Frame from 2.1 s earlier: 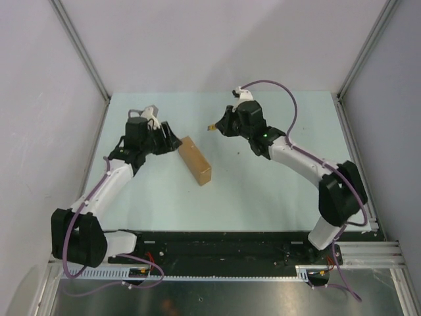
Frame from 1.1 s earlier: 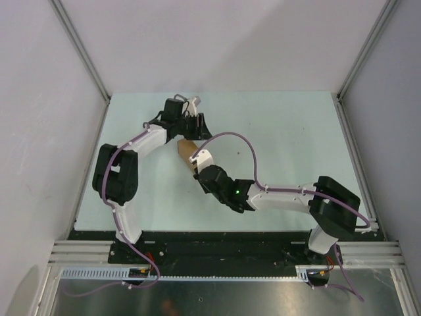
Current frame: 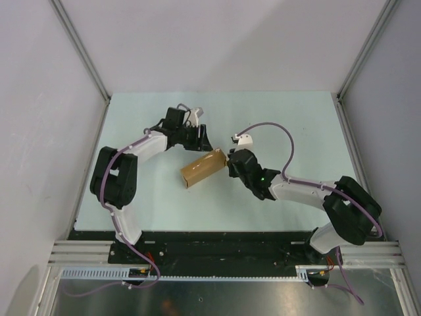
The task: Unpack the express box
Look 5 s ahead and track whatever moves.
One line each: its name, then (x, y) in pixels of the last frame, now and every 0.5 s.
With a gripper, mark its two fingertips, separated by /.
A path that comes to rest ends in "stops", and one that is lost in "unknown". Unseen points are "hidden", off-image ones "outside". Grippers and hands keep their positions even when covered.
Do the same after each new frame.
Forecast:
yellow utility knife: (237, 165) (239, 163) (245, 162) (249, 160) (249, 160) (244, 157) (240, 157) stops
robot's left gripper: (204, 149)/(213, 150) (199, 136)/(214, 140) (211, 149)/(223, 160) (209, 157)/(219, 169) (205, 160)/(210, 170) (205, 163)/(209, 174) (206, 165)/(209, 175) stops
robot's right gripper: (230, 162)/(231, 162) (233, 160)/(234, 160) (241, 160)/(242, 160) (245, 159)/(246, 159) (246, 159)/(247, 160) (240, 154)/(240, 154) (235, 155)/(236, 155) stops

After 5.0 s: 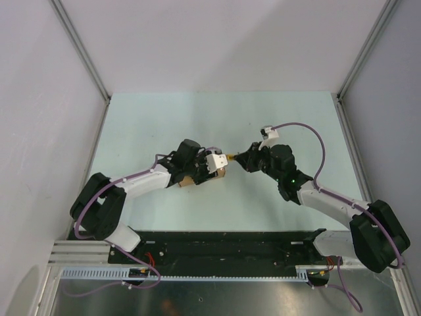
yellow utility knife: (240, 157) (240, 161) (242, 164) (246, 164) (245, 161) stops
robot's right gripper: (236, 156)/(237, 156) (233, 158)/(234, 158) (236, 166)/(237, 165) (243, 167)/(244, 167) (240, 161)/(241, 161) (239, 157)/(240, 157) stops

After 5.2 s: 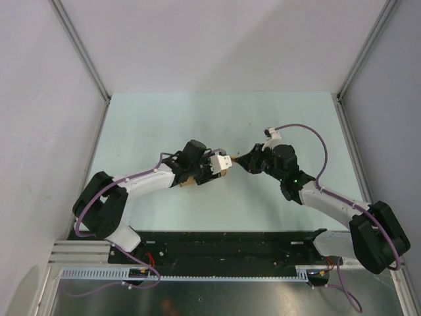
brown cardboard box: (202, 174) (202, 174) (202, 173) (203, 169) (202, 167) (202, 166) (202, 166) (202, 165) (205, 166) (202, 170) (198, 172)
yellow utility knife: (242, 159) (245, 165) (249, 173) (263, 171) (266, 175) (265, 181) stops
robot's left gripper: (207, 166)/(211, 177) (207, 166)/(211, 177) (207, 165)/(210, 176) (205, 157)/(214, 175) (204, 146)/(214, 165) (179, 120)/(198, 135) (175, 139)/(189, 144) (189, 181)/(194, 182) (188, 174)/(193, 174) (179, 157)/(185, 156) (173, 165)/(181, 162)
robot's right gripper: (237, 160)/(237, 160) (238, 166)/(239, 166) (247, 173)/(247, 173) (261, 169)/(262, 170) (263, 163)/(273, 169) (269, 156)/(283, 164) (229, 133)/(233, 134) (209, 138)/(211, 138) (217, 158)/(219, 158) (208, 175)/(210, 175) (202, 175)/(209, 172)

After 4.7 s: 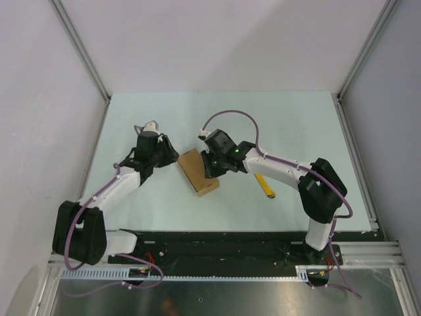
brown cardboard box: (199, 172) (198, 172) (198, 172) (197, 172) (196, 172) (196, 172) (196, 172) (196, 172) (196, 172) (203, 170) (214, 169)
robot's left gripper: (169, 157)/(178, 154) (177, 172)/(185, 168) (183, 175)/(187, 172) (179, 179)/(183, 176) (179, 179)/(180, 177) (179, 179)/(179, 178) (179, 179)/(179, 179) (179, 180)/(179, 180) (183, 182)/(185, 180) (190, 180)/(190, 180) (205, 173)/(205, 173)
robot's right gripper: (206, 177)/(209, 176) (199, 175)/(212, 169) (200, 176)/(214, 168) (199, 175)/(213, 168) (199, 175)/(211, 170) (200, 173)/(210, 170) (201, 172)/(210, 170) (201, 172)/(210, 170) (201, 172)/(209, 170) (203, 171)/(211, 169) (219, 169)/(228, 168)

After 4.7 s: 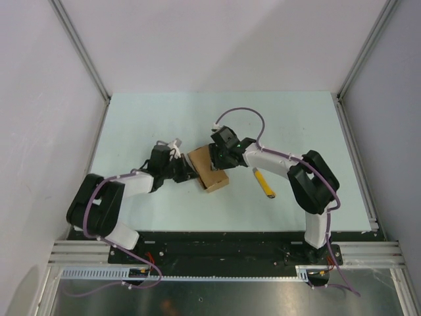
robot's left gripper: (199, 175)/(199, 175) (204, 174)/(205, 174) (203, 176)/(203, 176) (202, 179)/(202, 179) (204, 179)/(204, 179) (204, 175)/(204, 175) (200, 167)/(200, 167) (199, 172)/(199, 172) (194, 164)/(194, 164) (189, 166)/(189, 166) (186, 168)/(186, 168)
robot's right gripper: (213, 169)/(221, 168) (220, 169)/(229, 168) (220, 169)/(229, 168) (220, 169)/(229, 169) (218, 170)/(234, 167) (207, 171)/(226, 163) (208, 166)/(226, 161) (207, 165)/(225, 161) (216, 164)/(232, 162) (214, 163)/(230, 162) (207, 166)/(217, 164)

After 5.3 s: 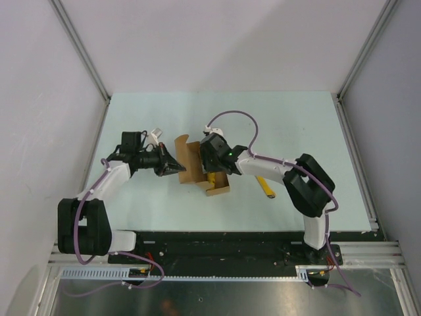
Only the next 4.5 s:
brown cardboard box: (205, 167) (205, 167) (205, 167) (205, 163) (201, 159) (199, 159) (201, 159) (205, 159) (211, 159) (211, 159)
yellow tube: (210, 173) (211, 174) (213, 174) (214, 158) (258, 138) (276, 165) stops
robot's left gripper: (186, 170)/(186, 170) (185, 170)/(185, 170) (184, 170)/(184, 170) (183, 170)/(183, 170) (181, 164)/(181, 164) (178, 162)/(179, 161) (176, 158)/(180, 155) (174, 151)/(182, 146) (152, 134)/(169, 131) (123, 134)/(146, 129)
robot's right gripper: (204, 168)/(213, 167) (206, 173)/(216, 171) (212, 174)/(216, 173) (211, 155)/(215, 154) (256, 134)/(261, 135) (274, 161)/(280, 161) (270, 161)/(282, 161) (270, 147)/(288, 149) (282, 132)/(304, 139) (309, 131)/(332, 144)

